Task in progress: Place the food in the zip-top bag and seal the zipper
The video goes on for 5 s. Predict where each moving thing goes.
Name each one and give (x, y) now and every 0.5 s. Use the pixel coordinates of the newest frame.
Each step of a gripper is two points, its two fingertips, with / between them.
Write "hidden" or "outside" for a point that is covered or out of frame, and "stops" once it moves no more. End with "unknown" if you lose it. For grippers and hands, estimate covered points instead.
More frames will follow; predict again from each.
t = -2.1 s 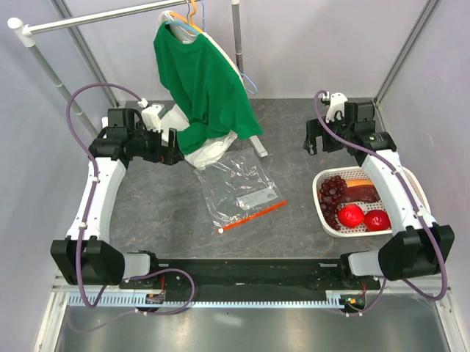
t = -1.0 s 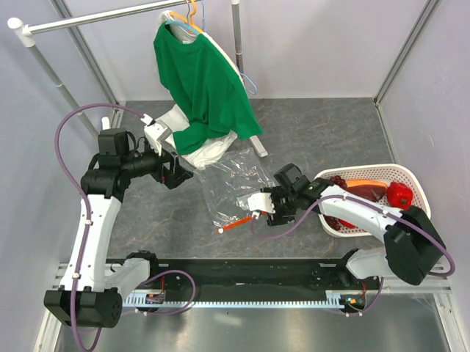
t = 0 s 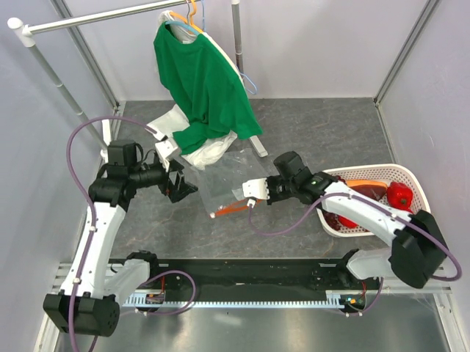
clear zip-top bag with orange zipper: (231, 183) (228, 186) (223, 194) (219, 198) (218, 199) (213, 198) (211, 199) (214, 195) (221, 188) (223, 188) (237, 188)
robot's left gripper: (185, 168)/(197, 188) (205, 166)/(215, 190) (223, 165)/(232, 188) (228, 174)/(238, 193) (228, 180)/(240, 194) (221, 180)/(238, 197) (228, 189)/(232, 193) (232, 189)/(232, 189) (240, 186)/(240, 186) (238, 184)/(238, 184) (217, 161)/(217, 161)
robot's right gripper: (266, 189)/(266, 189) (262, 179)/(262, 179) (259, 175)/(259, 175) (255, 174)/(255, 174) (251, 176)/(251, 176) (246, 178)/(246, 178) (246, 180)/(246, 180) (247, 186)/(246, 162) (250, 200)/(246, 176) (243, 198)/(241, 195) (262, 192)/(262, 192)

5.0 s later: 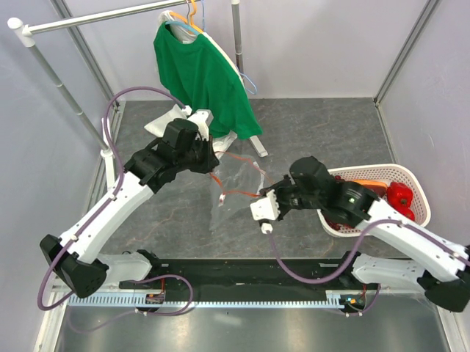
red apple: hidden hidden (351, 216) (351, 216) (351, 216) (351, 216) (351, 216) (352, 216) (343, 184) (300, 148) (266, 161)
robot's left gripper: (218, 162)/(218, 162) (217, 173)/(217, 173) (222, 172)/(222, 172) (223, 172)/(223, 172) (224, 171)/(224, 171) (224, 171)/(224, 171) (225, 173)/(225, 173) (226, 174)/(226, 174) (226, 176)/(226, 176) (225, 179)/(225, 179) (228, 180)/(228, 180)
robot's right gripper: (259, 191)/(259, 191) (271, 210)/(267, 194) (270, 190)/(281, 160) (294, 175)/(315, 160) (334, 188)/(358, 183) (340, 202)/(362, 194) (341, 215)/(362, 208) (342, 221)/(362, 214) (341, 191)/(360, 184) (292, 154)/(305, 140) (249, 178)/(259, 160)

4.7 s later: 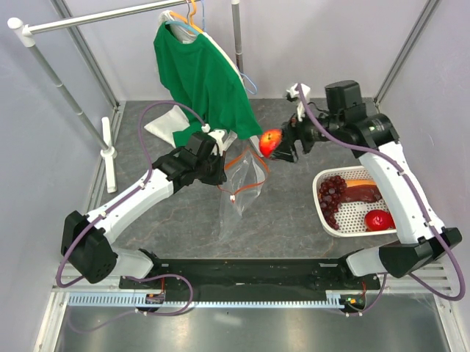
clear zip-top bag with orange zipper: (241, 190) (231, 196) (219, 201) (216, 203) (218, 203) (220, 202) (230, 198) stops
red apple: (272, 143) (262, 172) (262, 188) (256, 183) (252, 184) (255, 196) (215, 195) stops
robot's left gripper: (226, 179)/(226, 179) (228, 179)/(228, 179) (229, 185)/(229, 185) (232, 187)/(232, 187) (242, 186)/(242, 186) stops
robot's right gripper: (271, 154)/(282, 138) (250, 183)/(262, 166) (261, 202)/(272, 185) (255, 189)/(267, 171) (248, 188)/(261, 173) (250, 204)/(262, 189) (254, 190)/(268, 170) (333, 180)/(354, 168) (344, 190)/(365, 188) (332, 191)/(354, 195) (323, 191)/(343, 196)

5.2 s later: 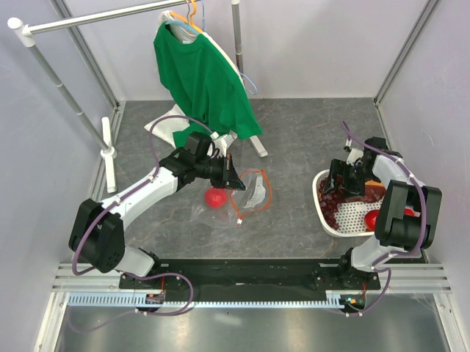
clear zip-top bag with orange zipper: (231, 198) (231, 198) (231, 198) (231, 198) (231, 195) (229, 192) (227, 191) (226, 193) (223, 192) stops
red apple: (216, 197) (216, 197) (216, 197) (216, 197) (214, 195) (212, 194) (210, 193) (211, 193) (205, 191) stops
bunch of purple grapes: (330, 200) (327, 198) (330, 190) (330, 169) (285, 146) (257, 166) (242, 183) (250, 195) (246, 194) stops
robot's left gripper: (245, 188)/(245, 188) (245, 188)/(245, 188) (245, 188)/(245, 188) (244, 188)/(244, 188) (243, 185)/(243, 185) (238, 176)/(238, 176) (237, 175)/(237, 175) stops
robot's right gripper: (323, 192)/(341, 197) (325, 191)/(331, 193) (330, 183)/(336, 184) (332, 166)/(337, 166) (287, 142)/(291, 141) (249, 167)/(253, 165) (238, 188)/(250, 182) (246, 179)/(261, 168) (265, 183)/(273, 180) (267, 198)/(270, 198) (259, 200)/(263, 200)

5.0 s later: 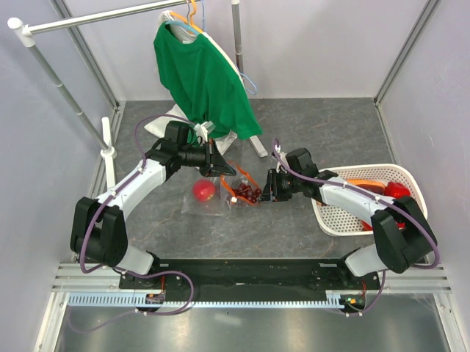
clear zip-top bag with orange zipper: (221, 191) (221, 191) (221, 191) (226, 190) (236, 188) (242, 184) stops
red apple: (203, 191) (203, 190) (203, 190) (209, 191) (227, 195) stops
red apple: (373, 219) (373, 219) (373, 219) (373, 219) (373, 219) (373, 219) (373, 219) (373, 219) (373, 220) (370, 217) (362, 187)
robot's right gripper: (259, 200)/(263, 200) (259, 201)/(263, 201) (257, 195)/(261, 196) (258, 179)/(258, 179) (259, 170)/(259, 170) (271, 161)/(284, 157) (350, 165)/(375, 157) (371, 214)/(395, 208) (363, 224)/(387, 219) (356, 225)/(378, 223) (357, 191)/(375, 190)

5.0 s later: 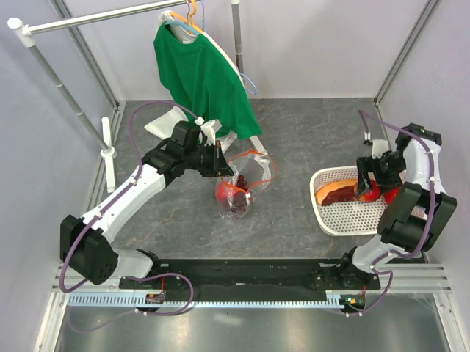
red apple: (368, 191) (305, 153) (266, 168) (247, 180) (242, 176) stops
red tomato: hidden hidden (399, 217) (398, 217) (397, 217) (397, 217) (397, 217) (396, 215) (392, 201) (312, 155) (250, 153)
robot's right gripper: (357, 195)/(376, 193) (302, 153)/(315, 143) (250, 171)/(261, 154) (264, 157)/(279, 143) (364, 189)/(388, 177) (392, 221)/(419, 213) (389, 220)/(416, 214) (384, 223)/(409, 218) (378, 210)/(401, 208) (300, 152)/(315, 142) (241, 169)/(252, 154)

